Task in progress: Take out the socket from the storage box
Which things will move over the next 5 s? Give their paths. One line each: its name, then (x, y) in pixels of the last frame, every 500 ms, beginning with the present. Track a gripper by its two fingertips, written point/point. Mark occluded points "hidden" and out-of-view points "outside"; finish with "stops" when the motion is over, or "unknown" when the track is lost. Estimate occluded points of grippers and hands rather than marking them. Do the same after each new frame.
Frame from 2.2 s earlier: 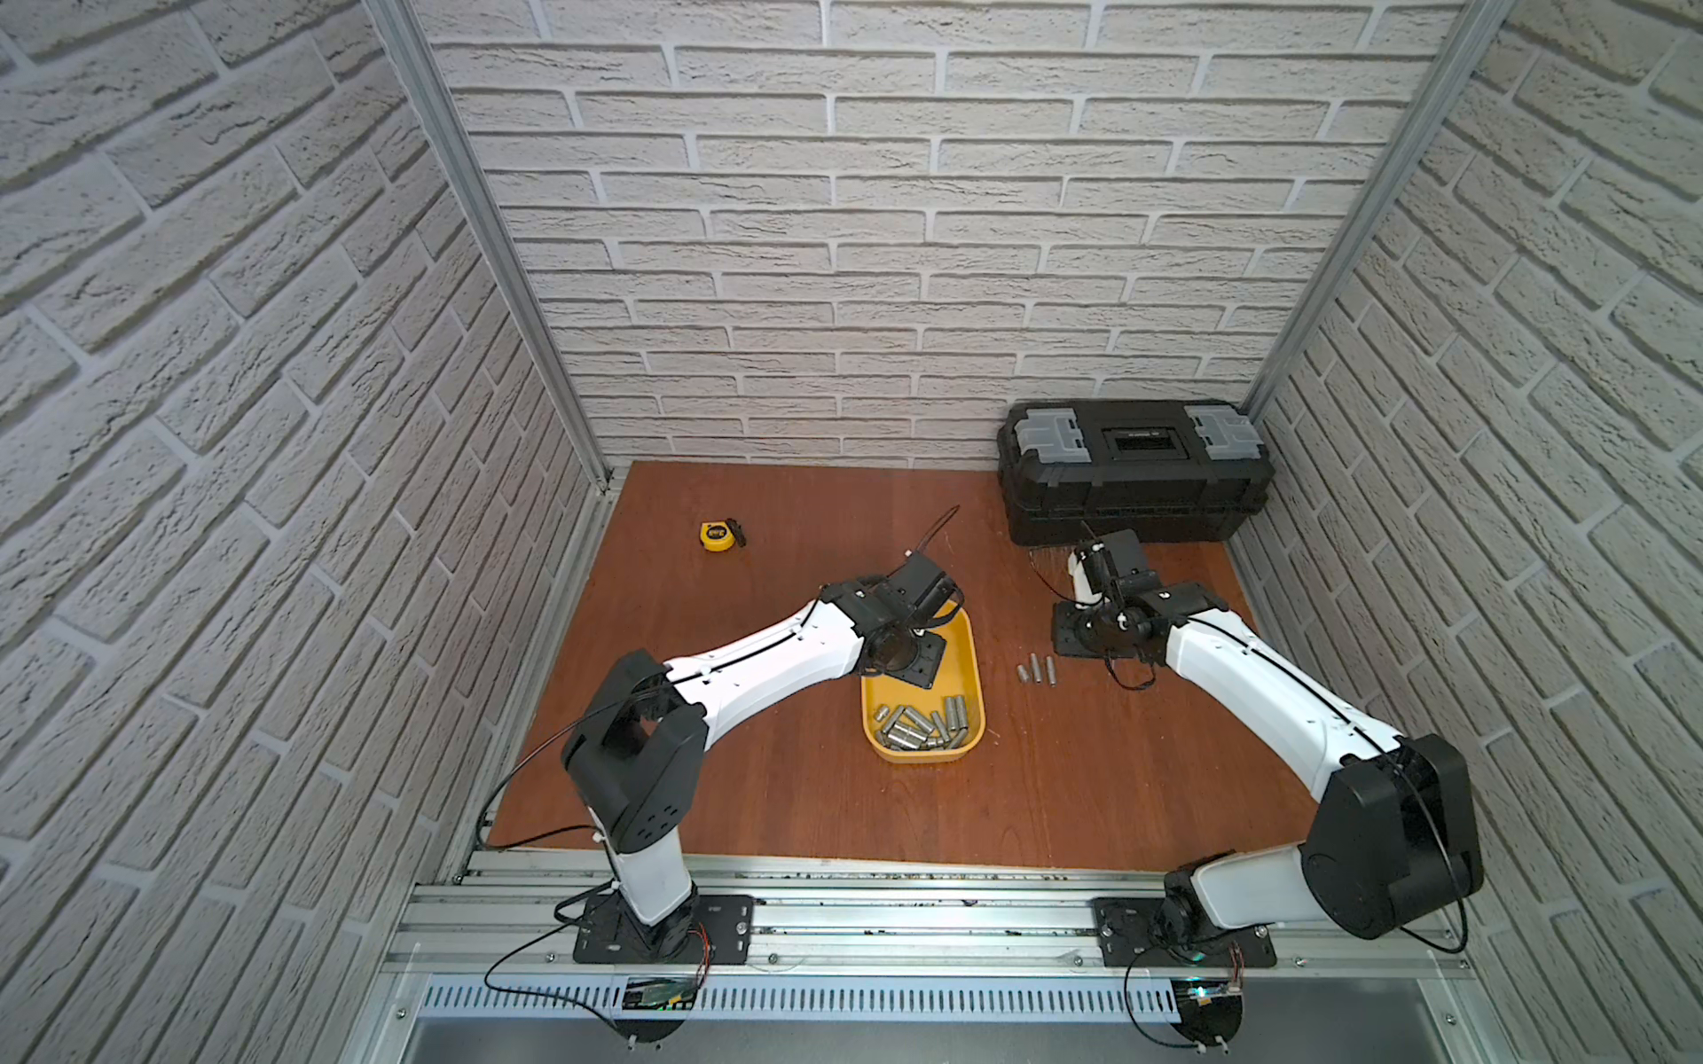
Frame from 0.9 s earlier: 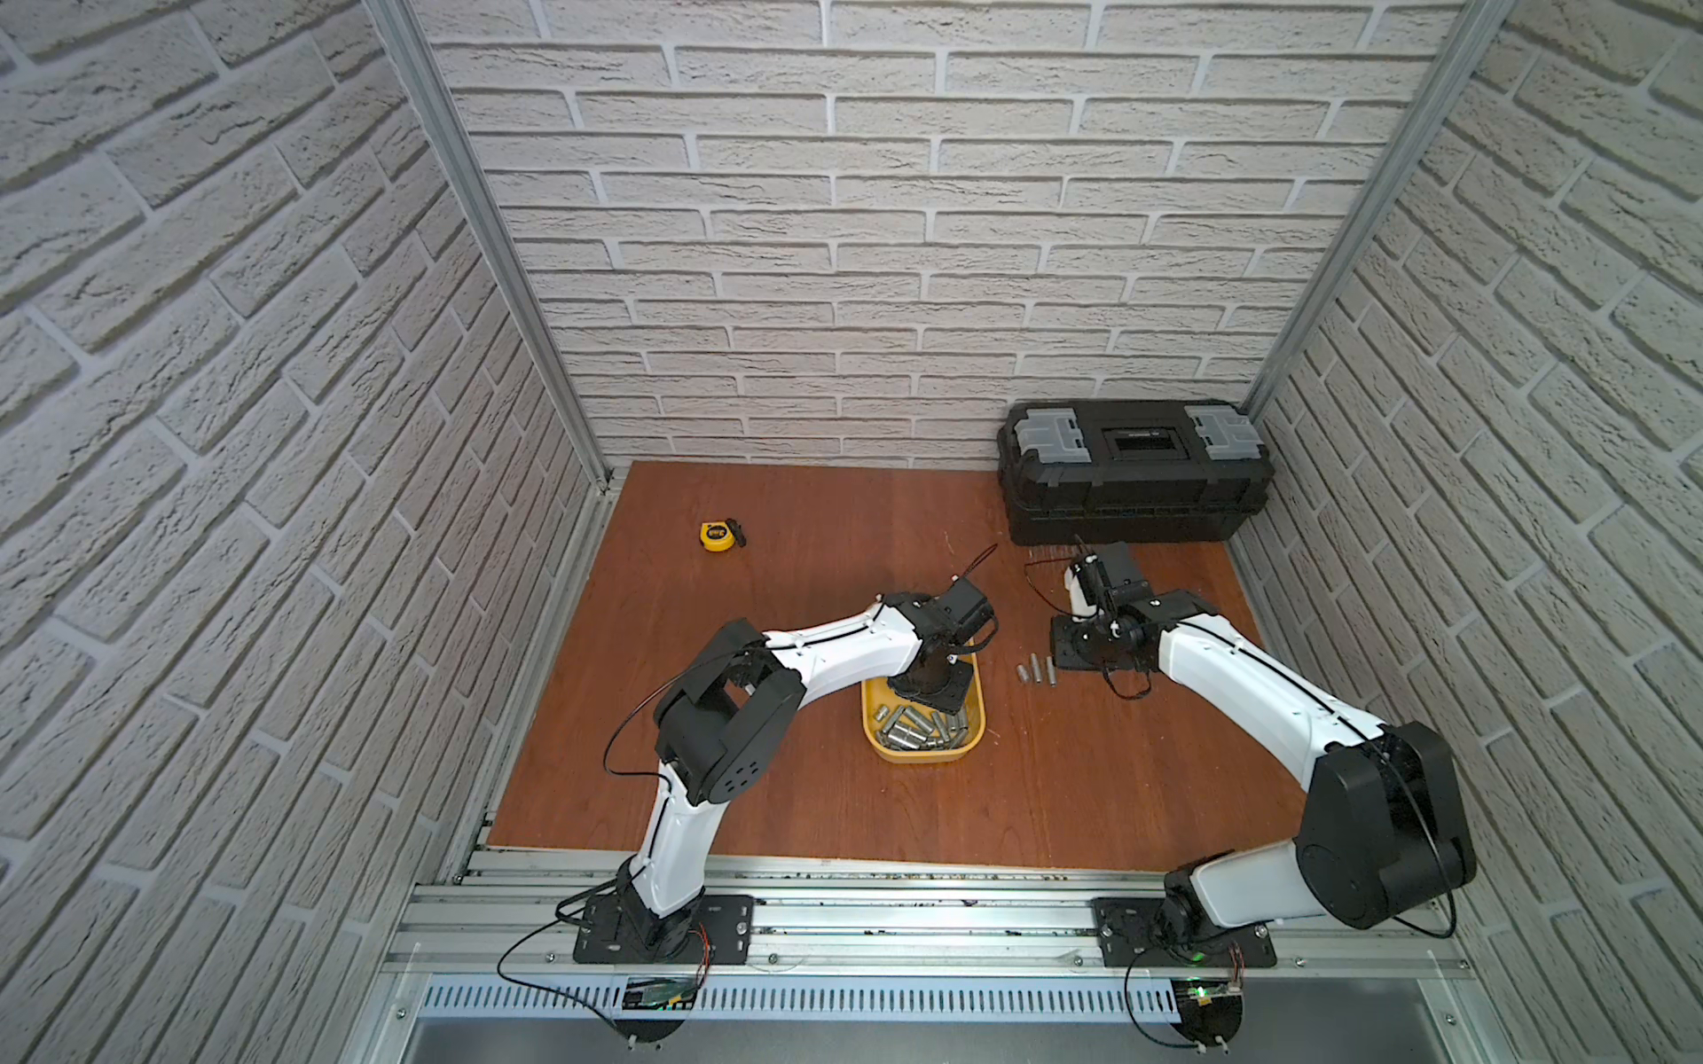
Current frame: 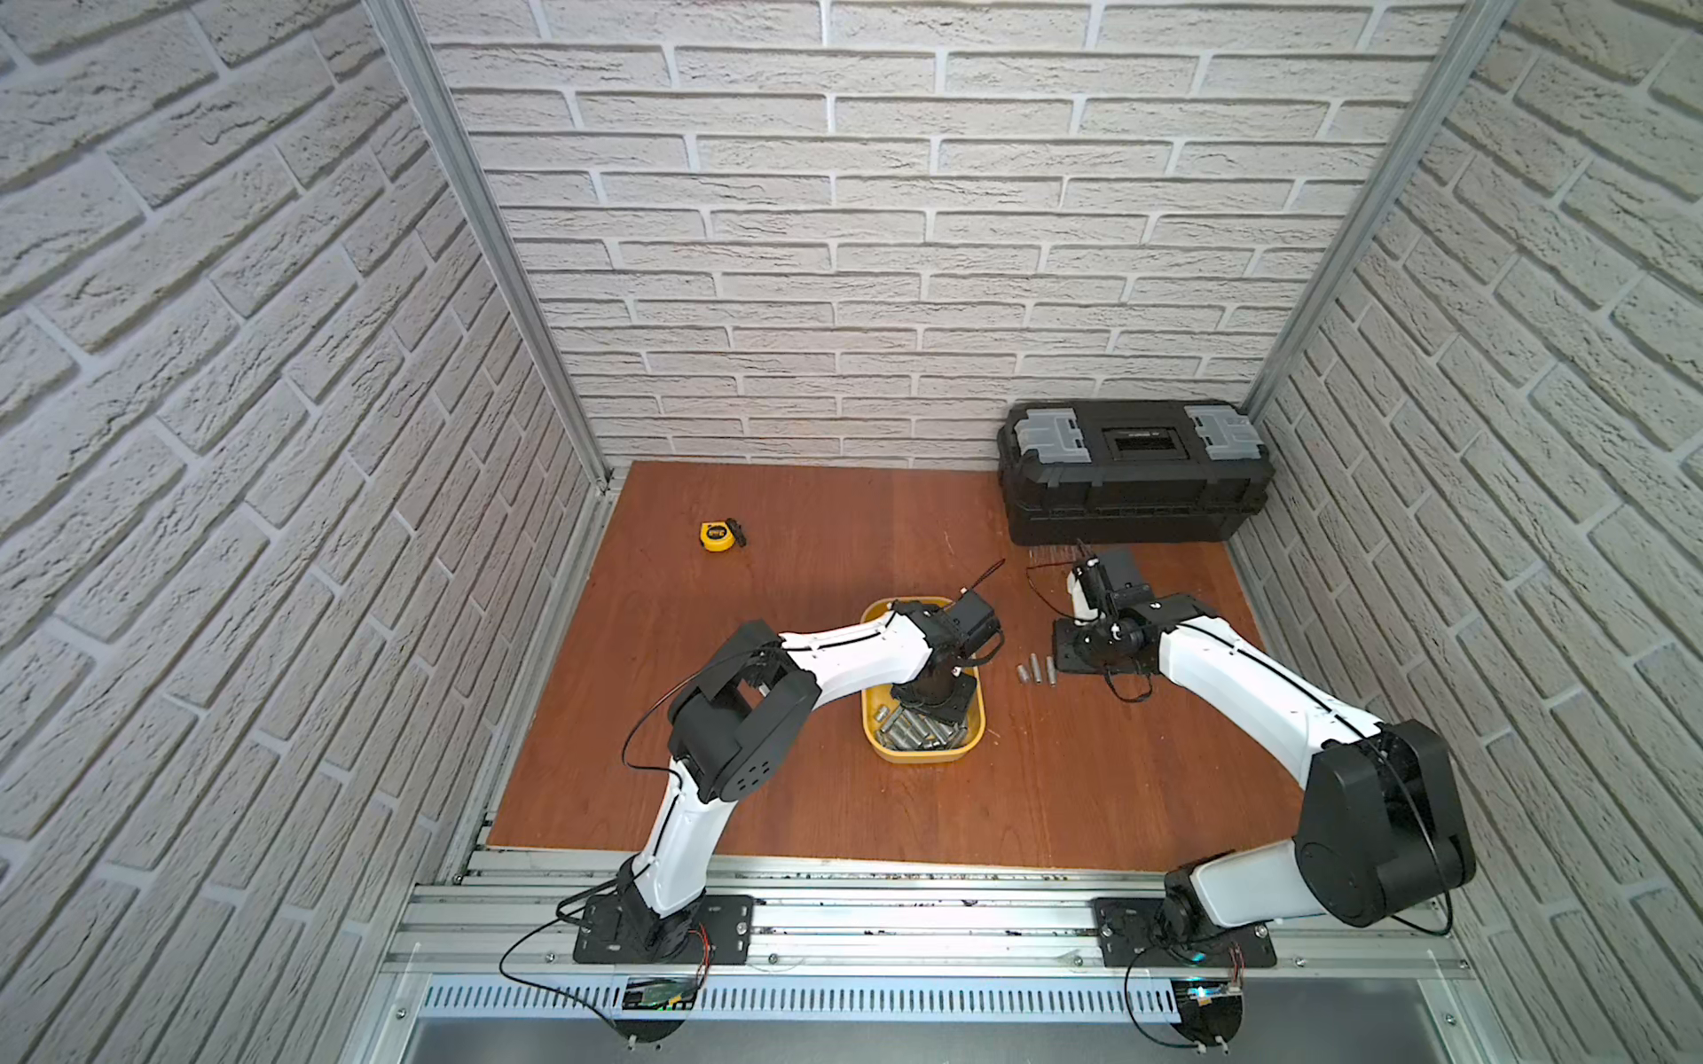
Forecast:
robot's left gripper: (933, 712)/(951, 718) (931, 708)/(941, 712) (927, 695)/(944, 702) (944, 695)/(967, 705) (949, 703)/(967, 711) (941, 702)/(950, 706) (927, 674)/(950, 684) (902, 699)/(928, 709) (843, 634)/(873, 639) (806, 648)/(837, 651) (781, 653)/(815, 655)
robot's right gripper: (1058, 654)/(1075, 655) (1057, 657)/(1074, 658) (1056, 658)/(1073, 659) (1056, 658)/(1074, 659) (1055, 658)/(1073, 659) (1055, 658)/(1072, 659) (1055, 658)/(1072, 659) (1043, 661)/(1061, 662) (976, 672)/(994, 670) stops

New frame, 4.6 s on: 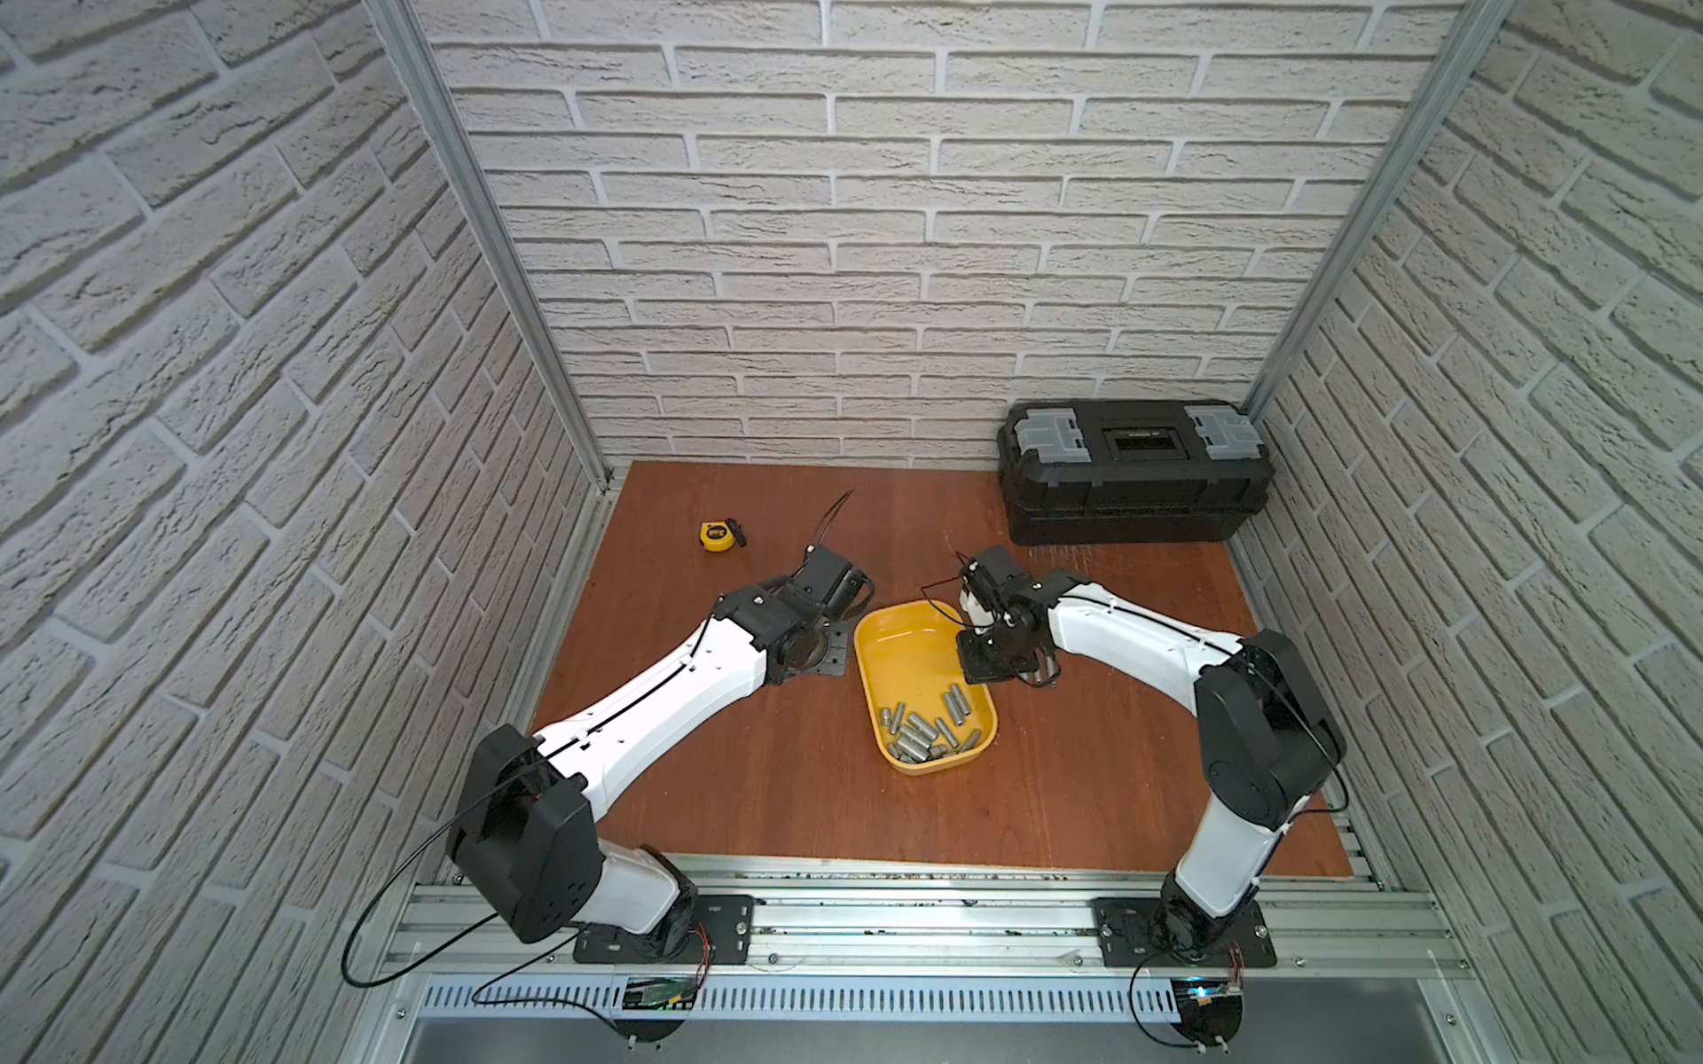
slim metal socket: (923, 731) (936, 741) (926, 747) (926, 726) (929, 724) (930, 728) (931, 731) (926, 718) (950, 708) stops
thick metal socket: (913, 745) (928, 757) (918, 766) (918, 742) (924, 740) (926, 744) (929, 747) (921, 731) (958, 724) stops
slim metal socket: (945, 734) (952, 744) (942, 750) (942, 729) (945, 727) (946, 730) (947, 734) (939, 718) (961, 684) stops
thick metal socket: (953, 708) (940, 718) (929, 723) (929, 702) (929, 703) (931, 706) (934, 710) (926, 697) (947, 638) stops
robot's left gripper: (800, 647)/(832, 650) (778, 651)/(811, 653) (819, 666)/(851, 670) (856, 675)/(887, 682) (868, 690)/(889, 693) (885, 723)/(900, 724) (894, 739)/(899, 739) (890, 710)/(894, 710) (892, 693)/(895, 693) (889, 706)/(891, 706) (880, 713)/(891, 712)

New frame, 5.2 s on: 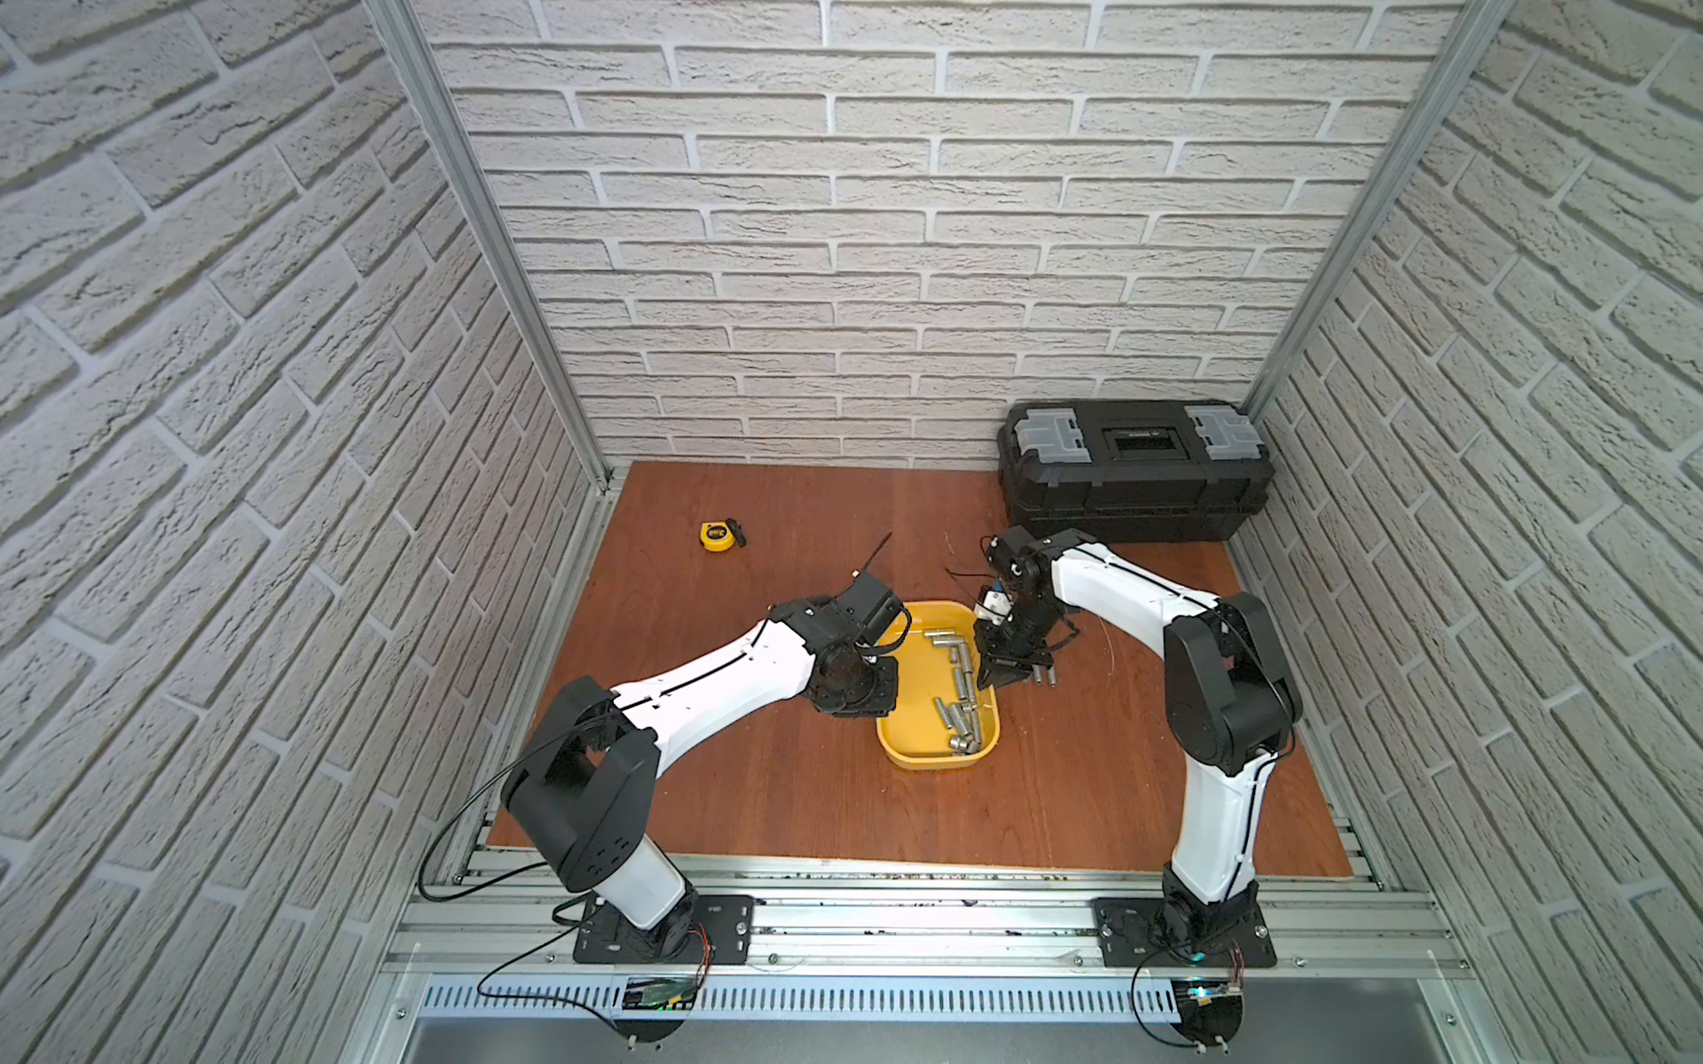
slim metal socket: (942, 713) (944, 713) (945, 713) (945, 713) (945, 713) (945, 713) hidden hidden (798, 620) stops
robot's left gripper: (874, 710)/(890, 710) (907, 660)/(931, 664) (927, 705)/(951, 713) (927, 709)/(946, 715) (936, 705)/(949, 709) (936, 701)/(942, 703) (865, 604)/(871, 605) (799, 627)/(804, 627) (803, 618)/(808, 618) (796, 616)/(814, 617) (781, 579)/(804, 578)
robot's right gripper: (979, 688)/(986, 689) (986, 650)/(1014, 652) (1043, 649)/(1072, 654) (1044, 655)/(1072, 661) (1041, 656)/(1069, 663) (1040, 658)/(1067, 664) (1036, 655)/(1062, 661) (1010, 660)/(1035, 663) (1006, 659)/(1031, 662) (1003, 656)/(1029, 659) (954, 664)/(980, 656)

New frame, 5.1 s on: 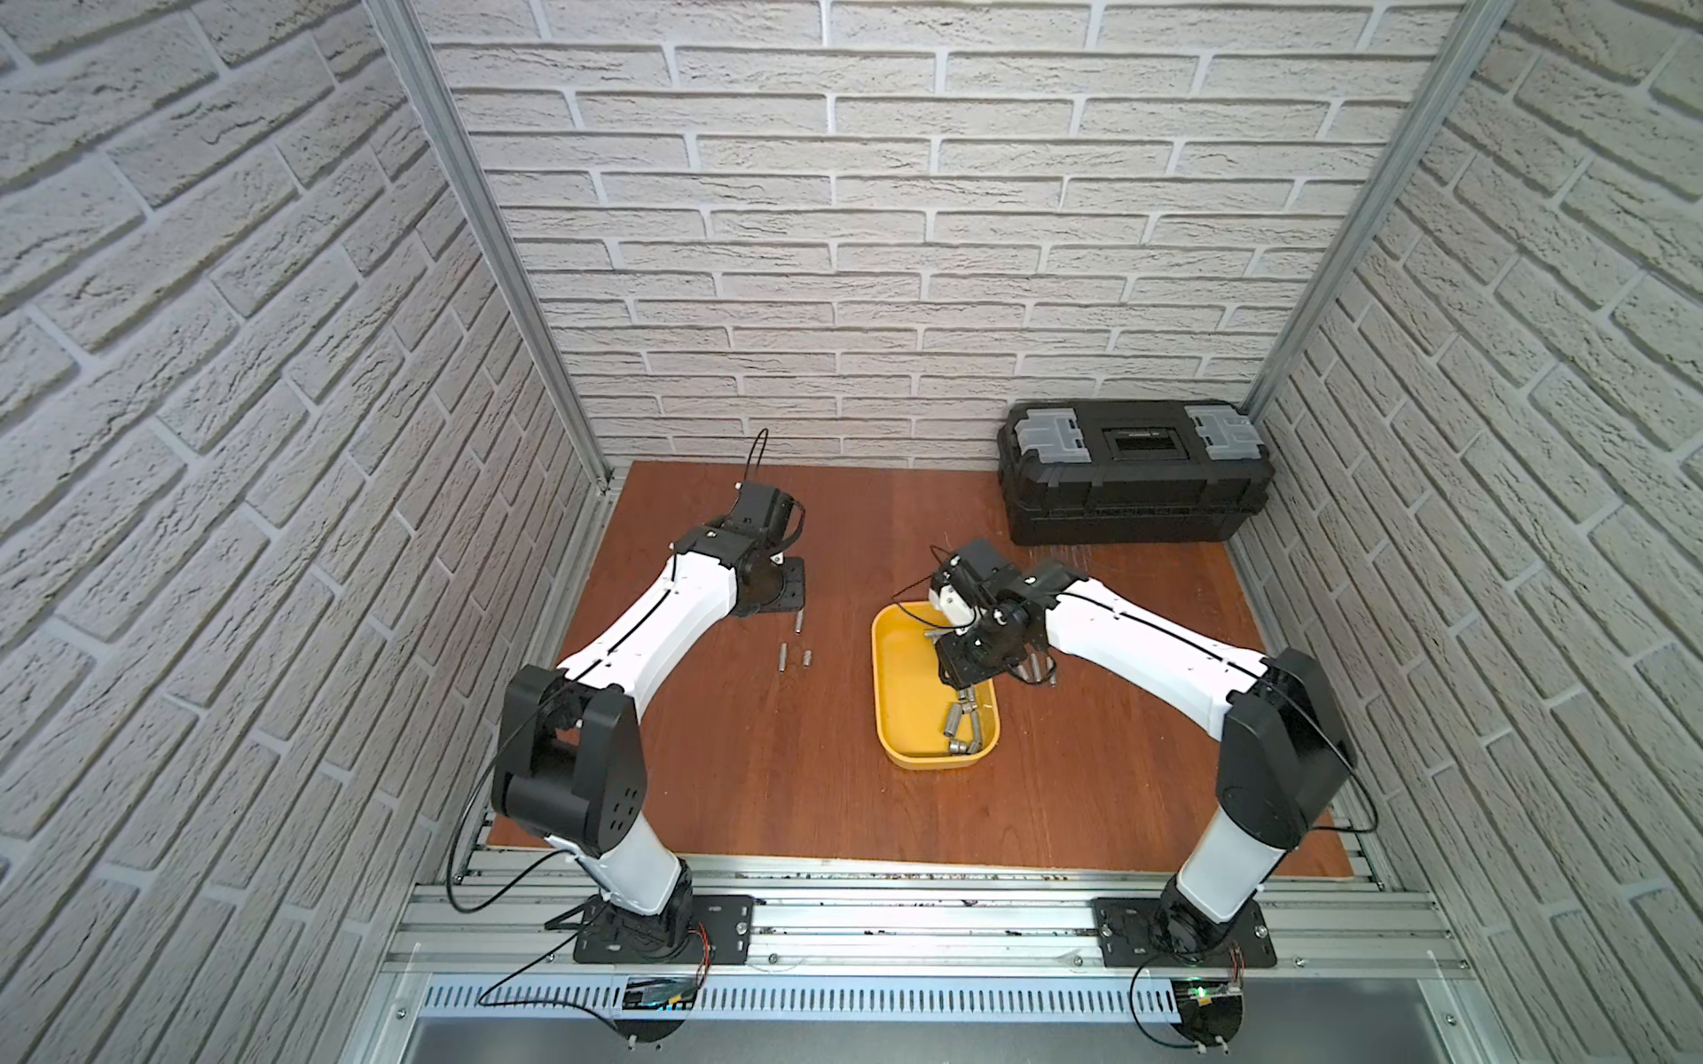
thick metal socket: (950, 721) (950, 721) (950, 721) (951, 722) (952, 724) (950, 718) (946, 710) (940, 700) (978, 653) (1044, 647) (1072, 666)
robot's left gripper: (769, 597)/(795, 595) (754, 640)/(780, 635) stops
robot's right gripper: (943, 679)/(968, 669) (943, 699)/(968, 686) (938, 714)/(960, 697) (939, 721)/(958, 702) (946, 722)/(954, 713) (938, 713)/(945, 706) (923, 681)/(931, 675) (921, 689)/(929, 684) (946, 623)/(955, 618) (1052, 640)/(1062, 639) (1064, 660)/(1075, 661)

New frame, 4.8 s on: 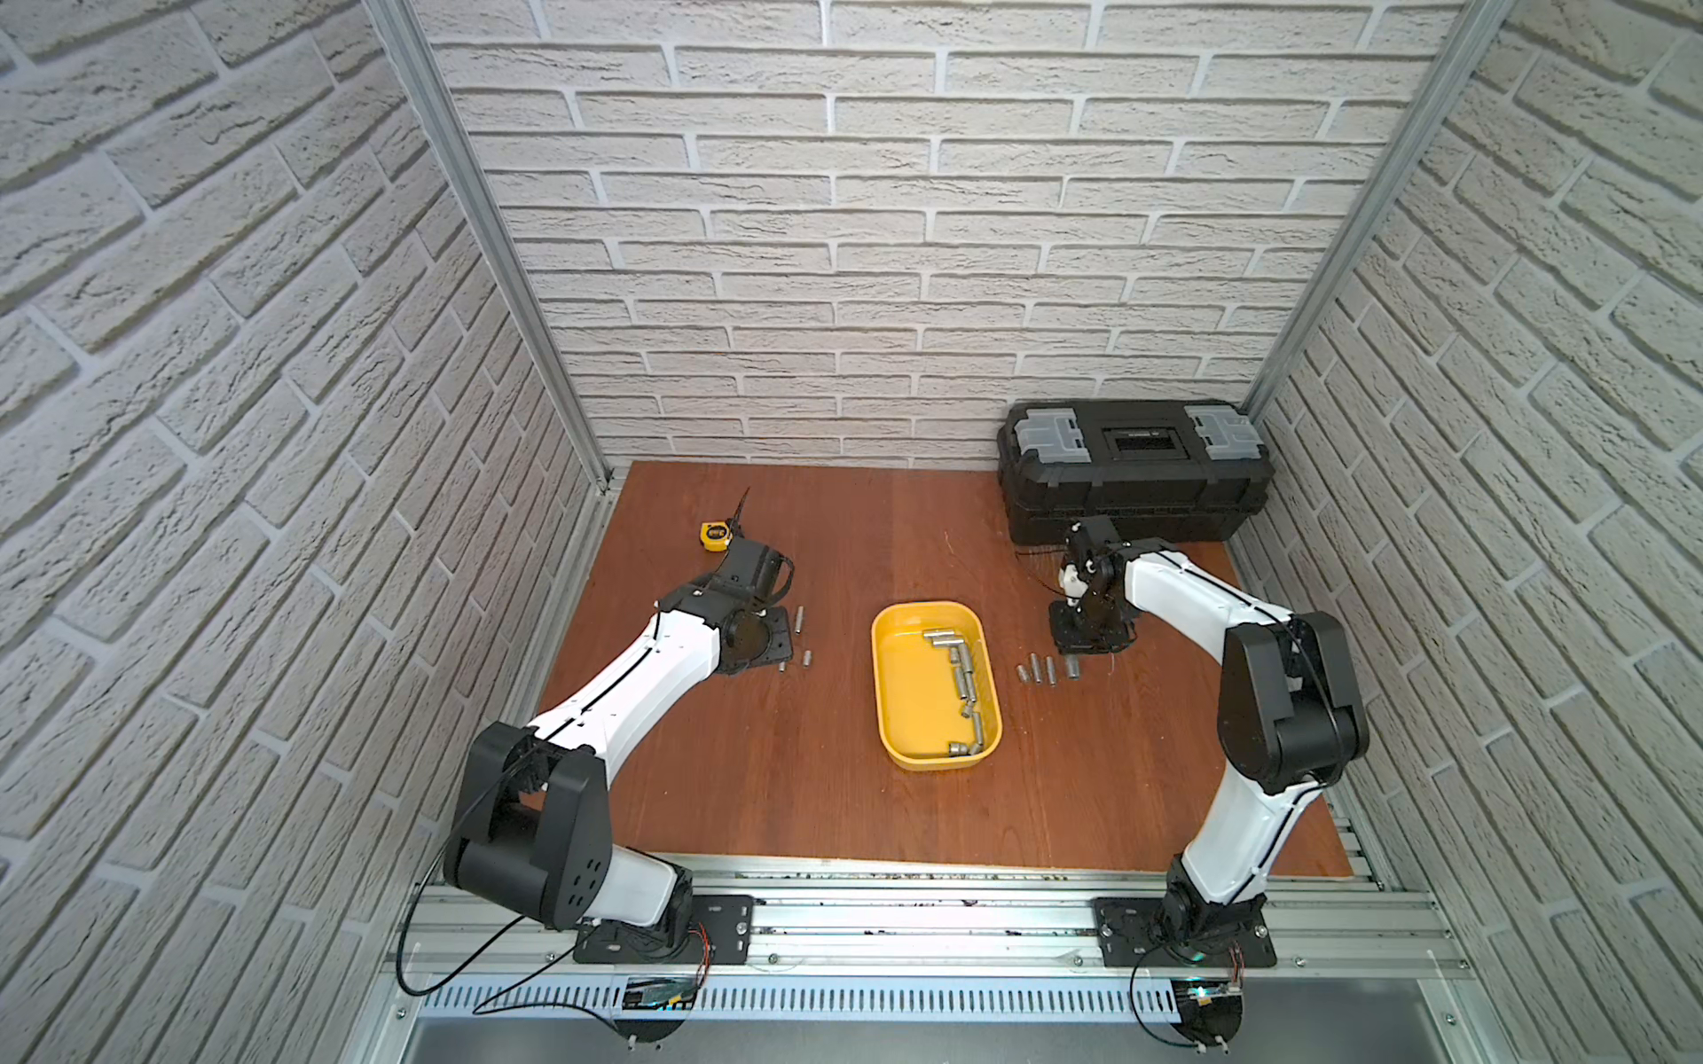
slim metal socket: (961, 681) (961, 681) (961, 681) (961, 681) (961, 681) (961, 681) hidden hidden hidden hidden (817, 633)
robot's left gripper: (752, 652)/(783, 645) (753, 652)/(783, 645) (759, 648)/(792, 642) (819, 628)/(854, 628) (917, 644)/(950, 653) (939, 669)/(969, 679) (943, 681)/(964, 688) (935, 682)/(942, 684) (857, 602)/(865, 603) (819, 629)/(826, 629) (812, 639)/(819, 640)

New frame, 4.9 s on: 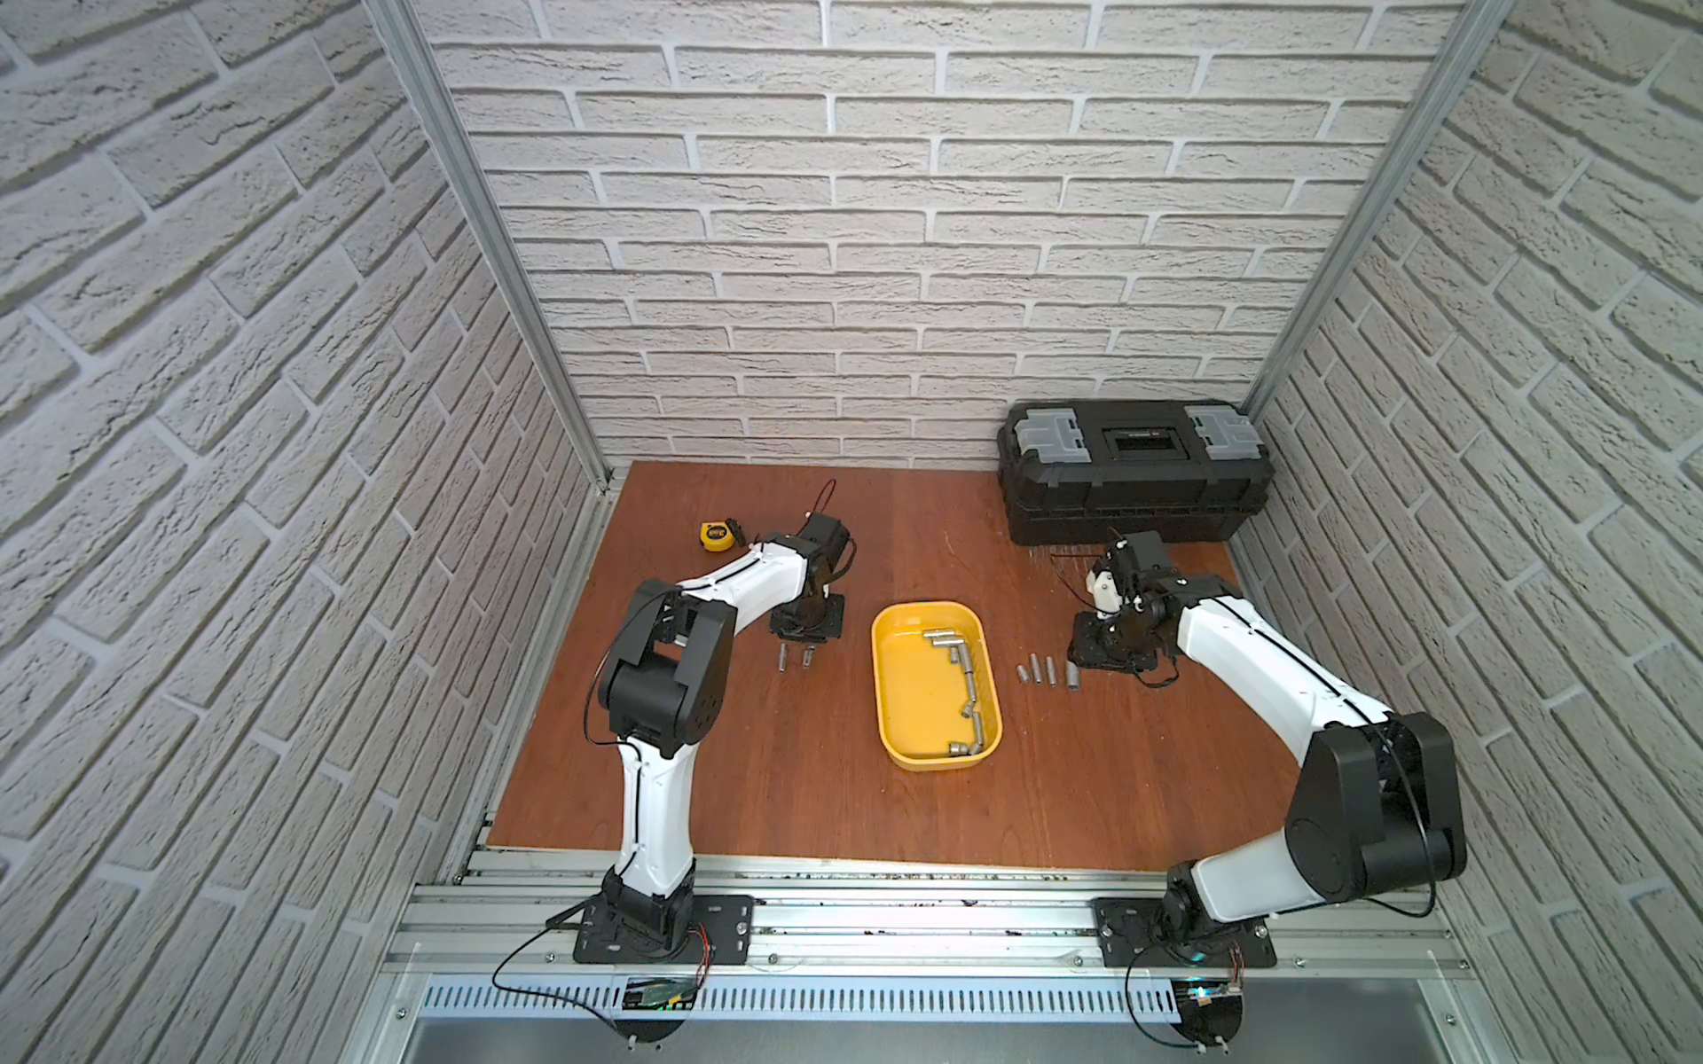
thick metal socket: (947, 641) (947, 641) (947, 641) (947, 641) (947, 641) hidden hidden hidden hidden (976, 614) (1046, 614)
robot's left gripper: (813, 638)/(820, 639) (814, 636)/(824, 637) (808, 617)/(833, 618) (798, 612)/(827, 613) (759, 635)/(791, 632) stops
robot's right gripper: (1070, 656)/(1095, 659) (1070, 656)/(1095, 660) (1070, 657)/(1095, 660) (1007, 642)/(1031, 640) (937, 644)/(957, 635) (935, 647)/(952, 633) (936, 651)/(949, 638) (935, 656)/(941, 650) (929, 658)/(935, 653) (960, 594)/(967, 591) (1036, 602)/(1044, 602)

